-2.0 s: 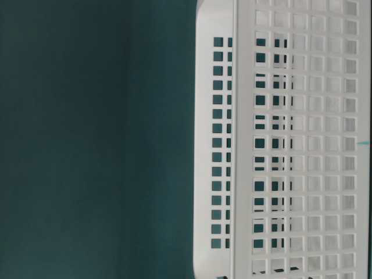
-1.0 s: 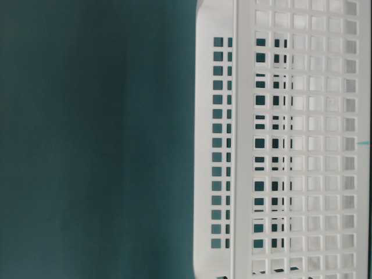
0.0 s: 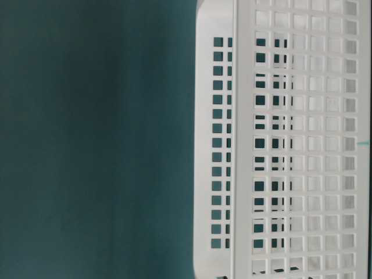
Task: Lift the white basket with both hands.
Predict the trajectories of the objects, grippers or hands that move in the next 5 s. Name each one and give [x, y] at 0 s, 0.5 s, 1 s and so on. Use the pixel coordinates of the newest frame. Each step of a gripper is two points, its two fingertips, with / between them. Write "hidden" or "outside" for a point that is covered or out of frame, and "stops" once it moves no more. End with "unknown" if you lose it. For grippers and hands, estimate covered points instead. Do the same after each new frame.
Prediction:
white plastic basket: [284, 141] [284, 141] [284, 141] [284, 141] [284, 141] [283, 141] [274, 140] [225, 135] [132, 131] [39, 128] hidden
left gripper: outside outside [219, 257]/[216, 255] [262, 250]/[259, 247] [270, 245]/[267, 243] [283, 264]/[260, 263] [273, 265]/[251, 263] [256, 263]/[235, 262] outside outside outside
right gripper: outside [191, 0]/[187, 0] [225, 7]/[221, 8] [271, 21]/[268, 22] [272, 30]/[269, 32] [286, 16]/[263, 18] [275, 15]/[254, 17] [259, 10]/[238, 14] outside outside outside

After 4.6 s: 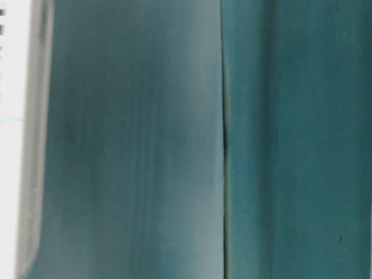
white plastic basket: [17, 127] hidden hidden hidden [36, 134] [93, 134] [173, 136] [241, 140] [277, 143] [282, 144] [282, 145]
left gripper: outside outside outside outside outside [127, 264]/[110, 262] [165, 267]/[148, 264] [236, 271]/[218, 267] [274, 273]/[255, 269] [276, 272]/[259, 269] [278, 262]/[263, 259]
right gripper: outside outside outside outside outside [110, 2]/[93, 2] [154, 4]/[136, 6] [234, 8]/[216, 13] [276, 10]/[258, 16] [290, 5]/[268, 16] [290, 8]/[270, 17]

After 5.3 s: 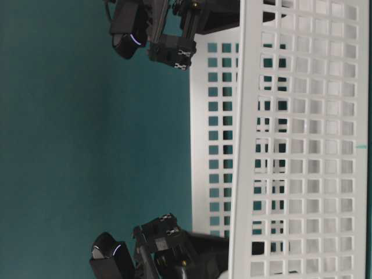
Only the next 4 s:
white plastic basket: [282, 145] [281, 141] [281, 138] [281, 135] stops
left gripper: [279, 247]/[269, 245] [265, 229]/[261, 227] [251, 236]/[247, 234] [236, 242]/[233, 240] [211, 254]/[208, 251] outside outside outside outside
right gripper: [287, 15]/[270, 19] [284, 45]/[280, 46] [270, 36]/[266, 37] [256, 26]/[252, 28] [238, 15]/[235, 16] outside outside outside outside

